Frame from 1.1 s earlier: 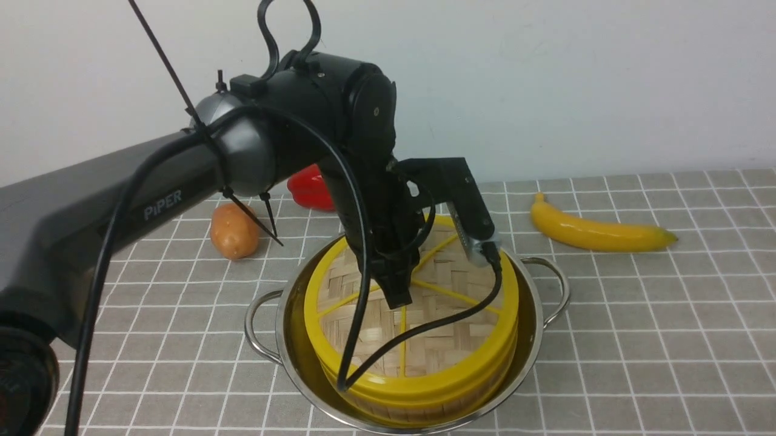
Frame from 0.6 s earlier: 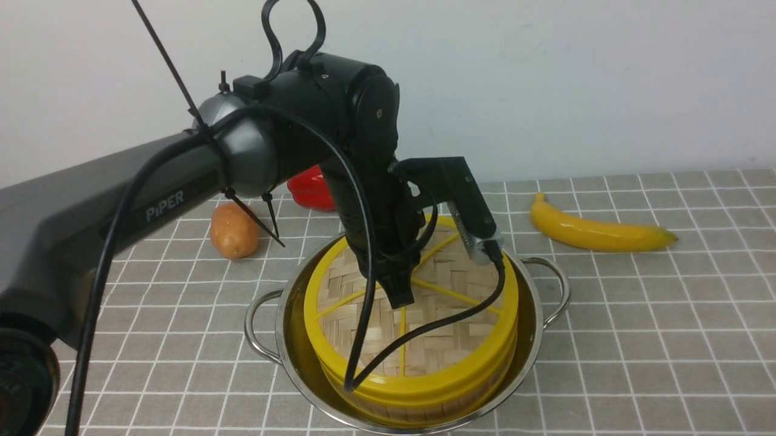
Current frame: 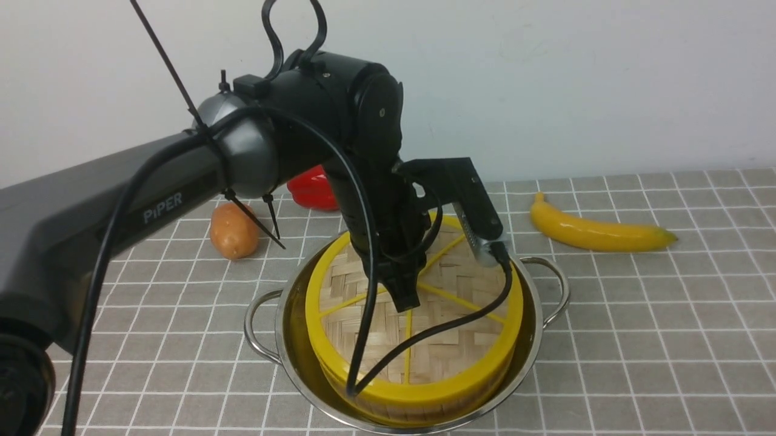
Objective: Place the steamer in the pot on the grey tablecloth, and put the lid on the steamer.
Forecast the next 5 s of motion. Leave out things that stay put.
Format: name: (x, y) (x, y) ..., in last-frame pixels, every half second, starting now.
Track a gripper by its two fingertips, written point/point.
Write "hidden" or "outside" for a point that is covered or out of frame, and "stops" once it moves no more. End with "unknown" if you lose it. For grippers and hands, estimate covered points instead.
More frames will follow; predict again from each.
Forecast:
robot's left gripper: (402, 276)/(405, 286) (393, 273)/(396, 282) (393, 274)/(396, 284) (372, 201)/(395, 256) (347, 43)/(376, 98) outside outside (14, 394)/(39, 399) outside outside outside

